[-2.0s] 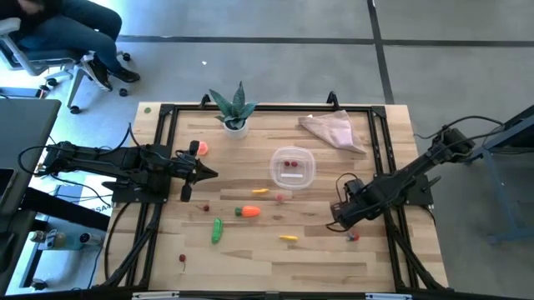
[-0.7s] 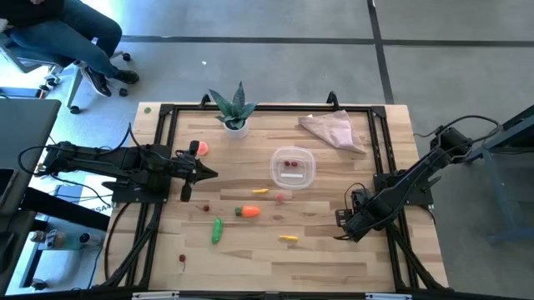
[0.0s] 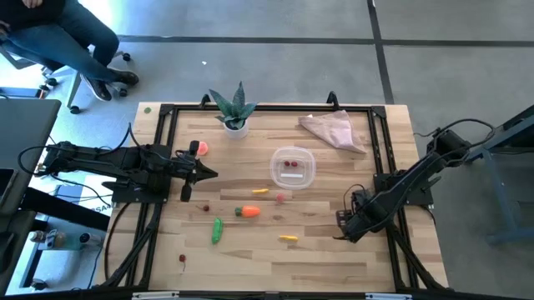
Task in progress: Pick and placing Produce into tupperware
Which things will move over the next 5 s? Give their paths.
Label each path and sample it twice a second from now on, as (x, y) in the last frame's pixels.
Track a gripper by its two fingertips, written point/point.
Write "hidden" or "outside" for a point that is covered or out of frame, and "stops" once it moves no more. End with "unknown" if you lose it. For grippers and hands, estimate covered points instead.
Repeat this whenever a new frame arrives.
robot's right gripper: (351, 220)/(366, 220) (349, 220)/(365, 220) (345, 219)/(359, 219) (344, 217)/(358, 217) (345, 218)/(358, 217) (346, 218)/(358, 218) (347, 218)/(357, 217) (346, 217)/(357, 217) (342, 217)/(352, 215) (319, 188)/(329, 184) (292, 160)/(300, 155)

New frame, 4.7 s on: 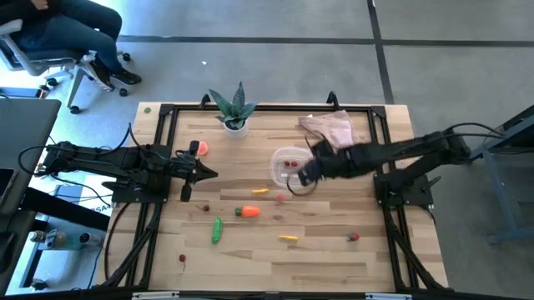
robot's right gripper: (306, 169)/(315, 164) (289, 165)/(297, 160) (290, 173)/(297, 167) (290, 175)/(297, 169) (290, 176)/(297, 169) (289, 175)/(296, 169) (285, 174)/(293, 166) (285, 173)/(293, 165) (288, 168)/(296, 159) (317, 175)/(328, 167) (353, 211)/(364, 203)

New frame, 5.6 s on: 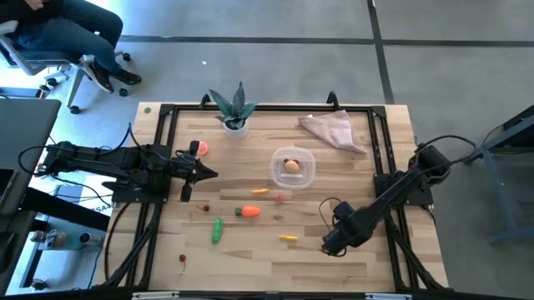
robot's right gripper: (353, 233)/(365, 225) (354, 239)/(364, 229) (347, 237)/(354, 225) (363, 246)/(368, 234) (360, 243)/(362, 230) (354, 240)/(357, 227) (349, 242)/(353, 229) (350, 244)/(355, 232) (351, 244)/(355, 236) stops

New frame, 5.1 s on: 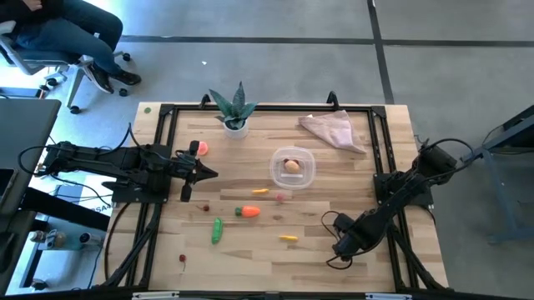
robot's right gripper: (350, 243)/(355, 237) (350, 243)/(354, 237) (328, 233)/(333, 227) (289, 174)/(294, 168) (282, 157)/(285, 152) (280, 159)/(284, 155) (278, 162)/(281, 158) (278, 163)/(281, 158) (278, 164)/(281, 158) (274, 166)/(277, 160) (276, 179)/(278, 172)

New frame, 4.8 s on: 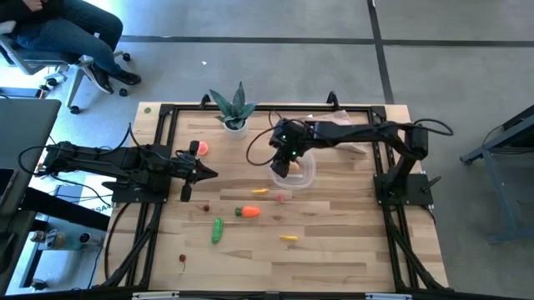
robot's right gripper: (271, 167)/(274, 161) (284, 194)/(288, 187) (283, 205)/(286, 196) (280, 204)/(282, 195) (277, 202)/(279, 194) (276, 203)/(279, 194) (276, 203)/(280, 194) (277, 202)/(280, 196) stops

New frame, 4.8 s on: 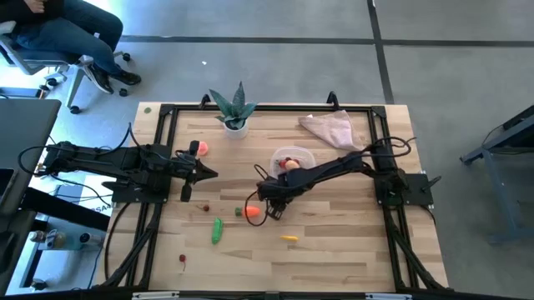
robot's right gripper: (277, 204)/(281, 198) (278, 199)/(282, 193) (289, 175)/(294, 169) (285, 175)/(289, 170) (280, 178)/(283, 172) (278, 179)/(281, 174) (277, 178)/(279, 173) (277, 177)/(279, 172) stops

